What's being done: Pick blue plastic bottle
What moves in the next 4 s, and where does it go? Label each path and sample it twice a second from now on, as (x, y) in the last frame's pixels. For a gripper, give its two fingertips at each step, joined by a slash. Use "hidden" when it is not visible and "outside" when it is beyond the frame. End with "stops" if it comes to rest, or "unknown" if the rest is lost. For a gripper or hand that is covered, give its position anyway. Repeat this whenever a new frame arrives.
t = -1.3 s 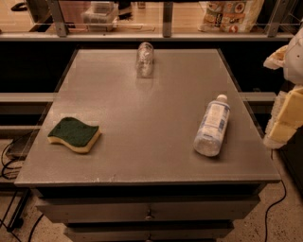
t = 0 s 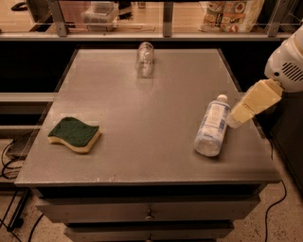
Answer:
plastic bottle with blue and white label: (213, 126) (213, 126) (213, 126) (213, 126) (213, 126) (211, 126) (205, 121) (214, 104) (227, 79)
robot gripper: (232, 123)/(259, 98) (224, 121)/(253, 100) (211, 124)/(241, 103) (199, 128)/(228, 107) (193, 131)/(223, 112) (189, 134)/(219, 118) (190, 134)/(214, 124) (205, 119)/(223, 107) (222, 95)/(236, 81)

